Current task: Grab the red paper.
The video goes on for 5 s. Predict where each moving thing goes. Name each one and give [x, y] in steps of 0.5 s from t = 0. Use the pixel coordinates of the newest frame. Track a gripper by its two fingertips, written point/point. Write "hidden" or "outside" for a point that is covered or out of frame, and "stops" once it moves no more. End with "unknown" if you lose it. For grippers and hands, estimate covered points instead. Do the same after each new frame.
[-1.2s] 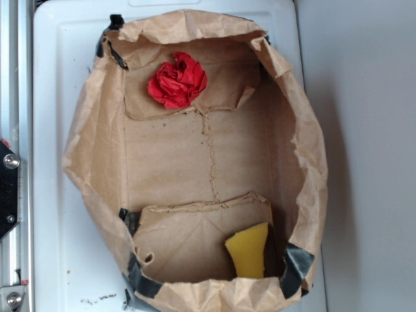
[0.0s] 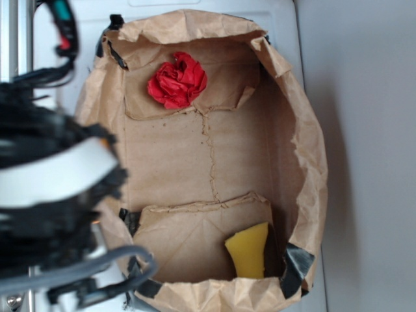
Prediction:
black robot gripper: [81, 250]/[36, 172] [153, 231]/[112, 156] [201, 210]/[164, 138] [223, 201]/[188, 129] [222, 191]/[188, 120] [219, 179]/[185, 110] [229, 170]/[196, 103] [258, 165]/[225, 99] [242, 155]/[210, 90] [217, 138]/[186, 73] [191, 122]/[162, 57]

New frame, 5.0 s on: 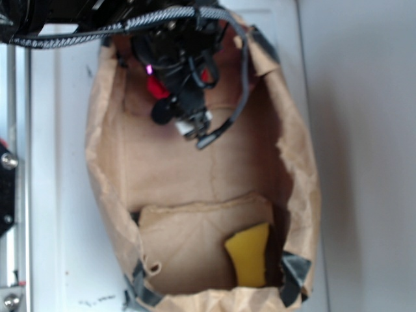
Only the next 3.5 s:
crumpled red paper: [177, 81] [177, 81] [177, 81] [178, 81] [171, 85] [152, 95] [143, 114] [139, 144]
black robot gripper: [191, 122]/[162, 57] [192, 119]/[161, 56] [200, 113]/[164, 53] [199, 107]/[169, 58] [186, 104]/[163, 67] [167, 113]/[143, 77] [158, 133]/[133, 95] [156, 164]/[129, 123]

